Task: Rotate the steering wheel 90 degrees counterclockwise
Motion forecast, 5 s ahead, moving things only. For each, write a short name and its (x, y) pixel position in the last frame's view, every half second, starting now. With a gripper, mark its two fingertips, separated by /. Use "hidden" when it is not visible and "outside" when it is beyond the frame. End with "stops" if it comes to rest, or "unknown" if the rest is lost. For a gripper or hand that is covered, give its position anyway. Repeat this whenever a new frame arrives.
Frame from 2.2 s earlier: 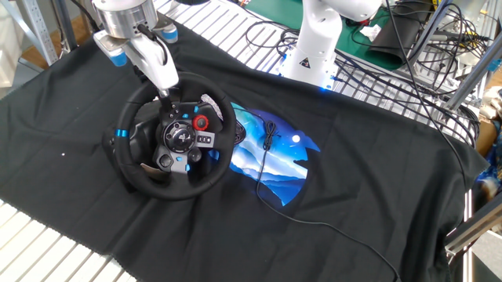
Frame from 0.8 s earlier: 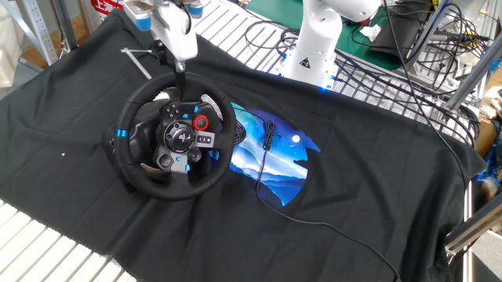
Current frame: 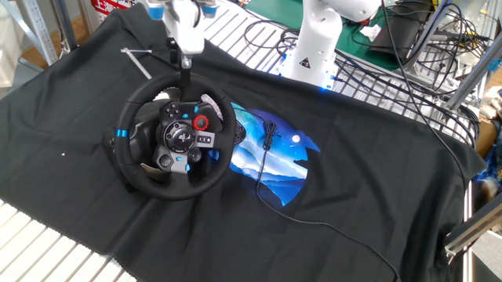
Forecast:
gripper: (177, 66)/(187, 85) (178, 71)/(188, 88) (183, 75)/(191, 92) (183, 78)/(191, 95) (186, 81)/(194, 98) (188, 84)/(196, 100) (187, 86)/(196, 102) (187, 86)/(196, 102) (187, 86)/(196, 102) (190, 90)/(193, 97) (193, 88)/(197, 95)

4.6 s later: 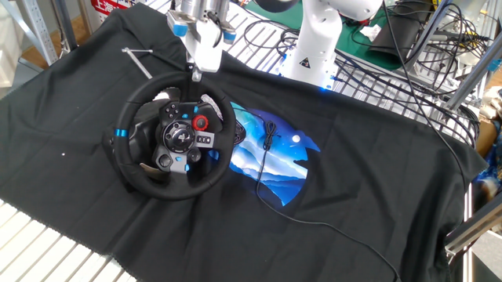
gripper: (190, 90)/(193, 97) (193, 88)/(197, 95) (191, 88)/(196, 95) (187, 86)/(192, 93) (182, 87)/(187, 95) (179, 88)/(184, 95) (179, 87)/(184, 95) (178, 87)/(184, 95) (174, 88)/(180, 96) (172, 88)/(178, 96) (169, 89)/(175, 96)

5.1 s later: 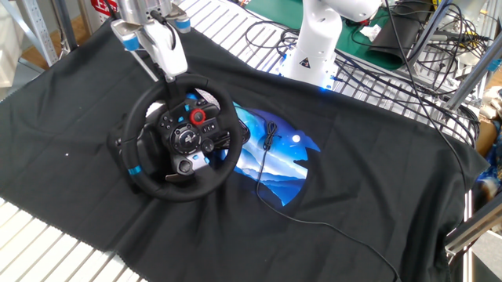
gripper: (169, 89)/(175, 96) (166, 92)/(172, 99) (165, 92)/(171, 100) (165, 92)/(171, 100) (164, 93)/(170, 101) (164, 93)/(170, 101) (164, 93)/(170, 101) (164, 93)/(170, 101) (160, 81)/(177, 101) (161, 55)/(183, 76) (165, 46)/(187, 66)

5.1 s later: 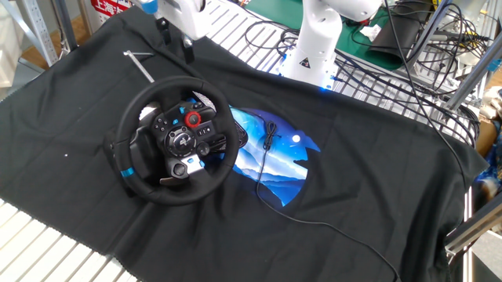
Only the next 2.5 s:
gripper: (165, 46)/(187, 66) (165, 46)/(187, 66) (173, 50)/(184, 60) (202, 49)/(202, 49) (223, 47)/(223, 47) (233, 48)/(233, 48)

